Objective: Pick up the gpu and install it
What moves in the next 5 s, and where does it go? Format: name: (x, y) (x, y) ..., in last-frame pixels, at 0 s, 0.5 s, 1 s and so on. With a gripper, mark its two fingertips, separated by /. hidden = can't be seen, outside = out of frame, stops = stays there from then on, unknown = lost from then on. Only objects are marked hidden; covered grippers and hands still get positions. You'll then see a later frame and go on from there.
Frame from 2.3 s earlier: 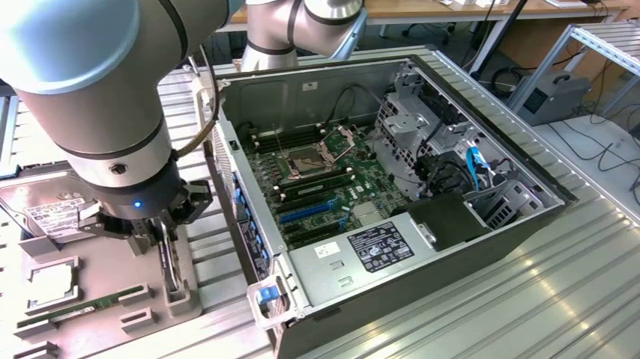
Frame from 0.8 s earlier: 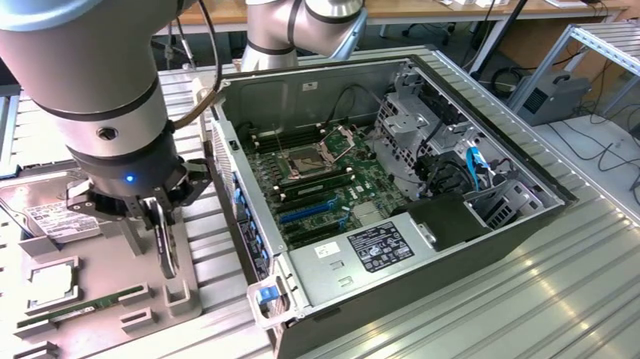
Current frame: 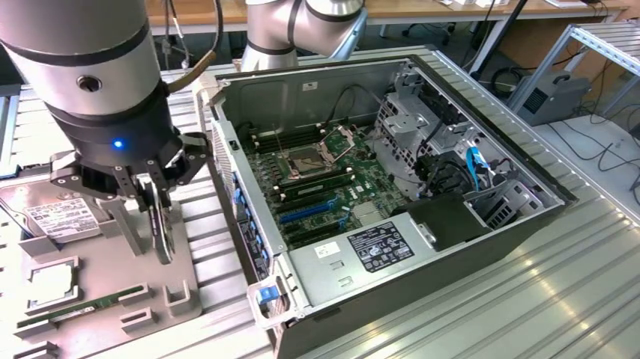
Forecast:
graphics card: (157, 217) (157, 201) (158, 184) (158, 168) (168, 155) (184, 151) (196, 149) (208, 146) (220, 144) (230, 142) (238, 140)
gripper: (163, 195)/(147, 199) (157, 173)/(138, 176) (145, 139)/(125, 143) (161, 137)/(141, 140) (176, 134)/(156, 137) (189, 132)/(170, 135) (201, 130)/(182, 132) (212, 128)/(194, 130) (225, 125)/(208, 128) (235, 123)/(218, 126) (243, 122)/(226, 125)

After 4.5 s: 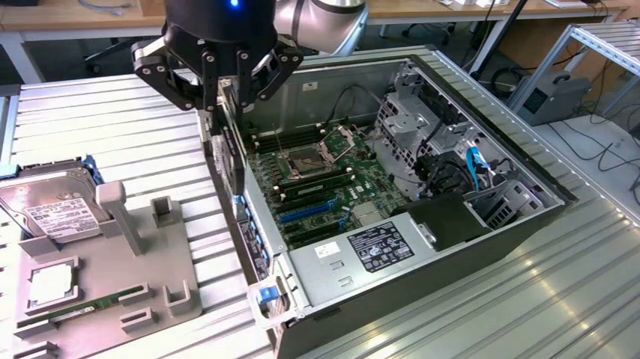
graphics card: (230, 142) (238, 140) (247, 138) (256, 136) (264, 135) (271, 134) (276, 132) (282, 131) (288, 130) (294, 129) (300, 127)
gripper: (235, 123)/(218, 126) (243, 122)/(226, 125) (251, 121)/(235, 123) (259, 119)/(243, 122) (268, 118)/(252, 120) (275, 117)/(259, 119) (279, 116)/(264, 118) (285, 115)/(270, 117) (291, 114)/(276, 116) (297, 113)/(283, 115) (304, 111)/(289, 114)

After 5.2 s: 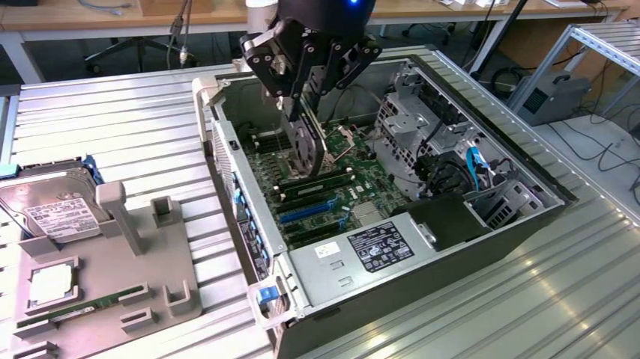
graphics card: (303, 127) (311, 125) (319, 123) (327, 121) (338, 119) (350, 116) (365, 112) (383, 107) (405, 102) (415, 99) (422, 97)
gripper: (306, 111)/(292, 113) (315, 109)/(301, 112) (324, 108)/(310, 110) (332, 107)/(318, 109) (347, 104)/(334, 106) (356, 102)/(343, 104) (377, 99)/(365, 100) (391, 96)/(380, 98) (424, 90)/(413, 92) (435, 89)/(424, 90) (440, 88)/(430, 89)

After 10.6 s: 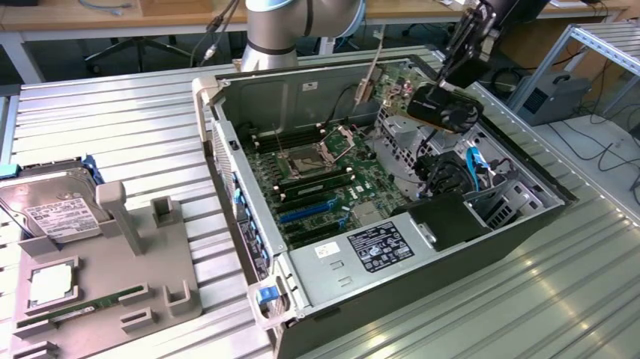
gripper: (437, 89)/(436, 97) (436, 90)/(437, 98) (436, 91)/(438, 99) (437, 92)/(439, 100) (438, 92)/(440, 100) (440, 92)/(443, 100) (440, 93)/(444, 102) stops

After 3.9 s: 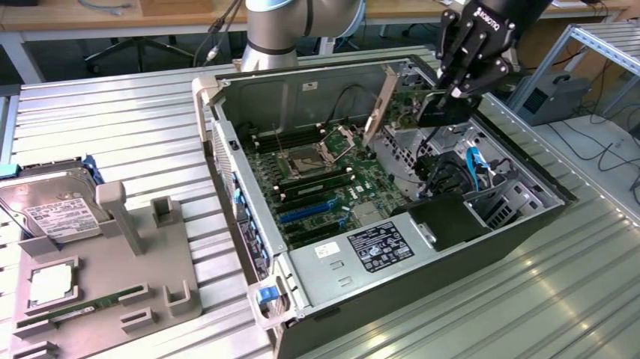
graphics card: (421, 107) (421, 108) (422, 108) (422, 109) (420, 110) (414, 111) (409, 112) (398, 118) (386, 125) (373, 132) (361, 140)
gripper: (438, 95)/(445, 104) (439, 96)/(446, 104) (441, 96)/(448, 105) (440, 96)/(447, 105) (439, 96)/(446, 105) (428, 97)/(434, 105) (424, 97)/(430, 106) (399, 101)/(405, 110) (394, 110)/(399, 119) (375, 122)/(380, 131) (372, 128)/(377, 138)

